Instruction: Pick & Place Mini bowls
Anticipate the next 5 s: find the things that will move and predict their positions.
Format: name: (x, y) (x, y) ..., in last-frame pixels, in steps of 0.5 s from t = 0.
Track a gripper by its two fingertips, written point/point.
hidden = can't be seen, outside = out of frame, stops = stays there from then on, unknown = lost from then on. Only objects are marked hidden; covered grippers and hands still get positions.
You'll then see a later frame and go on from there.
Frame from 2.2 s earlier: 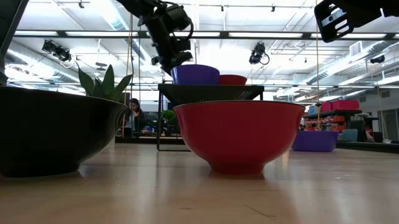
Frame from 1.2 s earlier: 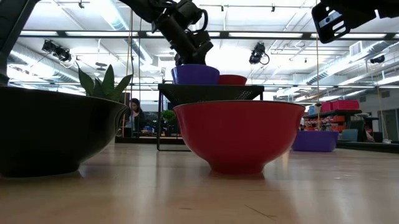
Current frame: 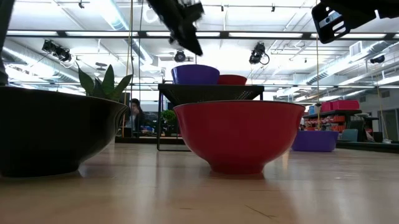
red bowl: (239, 136) (239, 136) (239, 136) (239, 134) (237, 119) (232, 85) (227, 52) (228, 72) (229, 76) stops
robot's left gripper: (201, 54)/(201, 54) (159, 41)/(159, 41) (153, 40)/(153, 40) (158, 37)/(158, 33) (158, 38)/(158, 33) (159, 38)/(158, 33) (167, 45)/(167, 41) stops
robot's right gripper: outside/(322, 1) outside (325, 67)/(280, 73) (295, 111)/(273, 109) (316, 85)/(314, 85) outside (232, 39)/(232, 39) (228, 62)/(228, 62) (229, 68)/(229, 68) (227, 68)/(226, 68) (228, 60)/(227, 60)

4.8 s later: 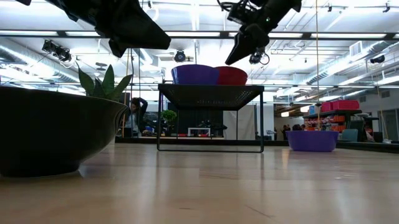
purple bowl: (313, 141) (313, 141) (313, 141) (313, 141) (313, 141) (313, 141) (313, 141) (313, 141) (310, 136) (306, 130) (288, 103)
robot's right gripper: (228, 62)/(227, 62) (227, 63)/(227, 64) (229, 66)/(229, 66) (214, 50)/(214, 50) (201, 72)/(202, 72) (215, 51)/(215, 52) (286, 60)/(285, 60) (304, 121)/(302, 120) (306, 134)/(305, 132) (305, 131)/(305, 131) (285, 62)/(285, 62)

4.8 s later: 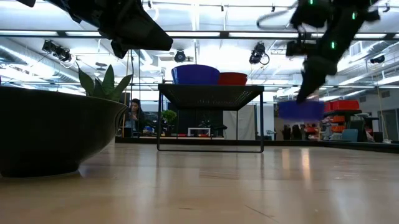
purple bowl: (301, 111) (267, 92) (233, 73) (199, 55) (199, 56) (200, 60) (199, 65) (199, 71) stops
robot's left gripper: (170, 48)/(171, 44) (170, 47)/(171, 43) (170, 47)/(171, 44) (170, 47)/(171, 44) (170, 47)/(171, 44) (170, 47)/(171, 44) (170, 47)/(171, 43) (170, 47)/(171, 43) (170, 46)/(170, 42) outside outside
robot's right gripper: (297, 102)/(297, 102) (246, 0)/(246, 0) (204, 37)/(204, 37) (207, 44)/(206, 43) (206, 44)/(206, 43) (207, 50)/(206, 50) (207, 51)/(206, 51) (208, 42)/(206, 43) (206, 52)/(206, 52) (250, 22)/(250, 22) (264, 64)/(263, 63)

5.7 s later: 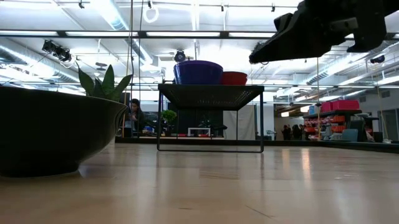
red bowl: hidden hidden hidden hidden hidden hidden (176, 50) (216, 63) (222, 68) (227, 56) (230, 32)
robot's left gripper: outside outside outside outside outside (15, 31)/(12, 30) (173, 24)/(172, 23) (195, 45)/(194, 44) (202, 47)/(200, 46) (224, 40)/(220, 35) (184, 68)/(171, 58)
robot's right gripper: (252, 60)/(252, 60) (251, 58)/(251, 58) (251, 58)/(251, 58) (251, 58)/(250, 58) (251, 58)/(250, 58) (251, 58)/(250, 58) outside outside/(259, 13) (277, 37)/(256, 46) (288, 67)/(286, 68) (324, 7)/(323, 7)

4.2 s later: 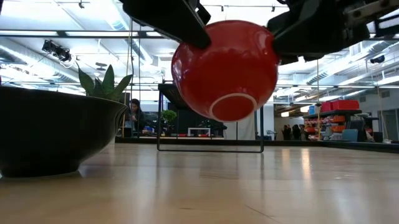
red bowl: (225, 70) (228, 47) (232, 23) (232, 28) (229, 68) (230, 71) (230, 72) (229, 73) stops
robot's left gripper: (208, 46)/(207, 45) (227, 37)/(219, 24) (164, 88)/(152, 84) (139, 63)/(133, 62) (136, 58)/(132, 55) (136, 57)/(132, 54) (136, 57)/(132, 54) (136, 57)/(132, 54) (137, 57)/(132, 54) stops
robot's right gripper: (271, 51)/(264, 53) (314, 80)/(313, 80) outside (232, 32)/(232, 32) (233, 60)/(233, 60) (233, 64)/(233, 63) (232, 63)/(231, 62) (231, 56)/(229, 55) (232, 58)/(232, 58) (234, 59)/(234, 59) (236, 63)/(236, 63)

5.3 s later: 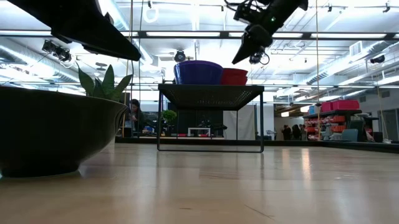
robot's left gripper: (139, 58)/(136, 55) (139, 58)/(136, 54) (139, 58)/(136, 54) (146, 60)/(144, 57) (148, 61)/(146, 58) (148, 61)/(146, 58) (148, 61)/(147, 57) (148, 61)/(147, 57) (148, 61)/(147, 57) (148, 61)/(147, 57) (118, 63)/(117, 58)
robot's right gripper: (234, 62)/(234, 62) (240, 63)/(240, 63) (239, 68)/(239, 68) (212, 51)/(212, 52) (205, 66)/(205, 66) (206, 68)/(206, 68) (223, 64)/(223, 64) (226, 70)/(226, 70) (227, 72)/(227, 72) (226, 60)/(226, 61) (240, 12)/(239, 12)

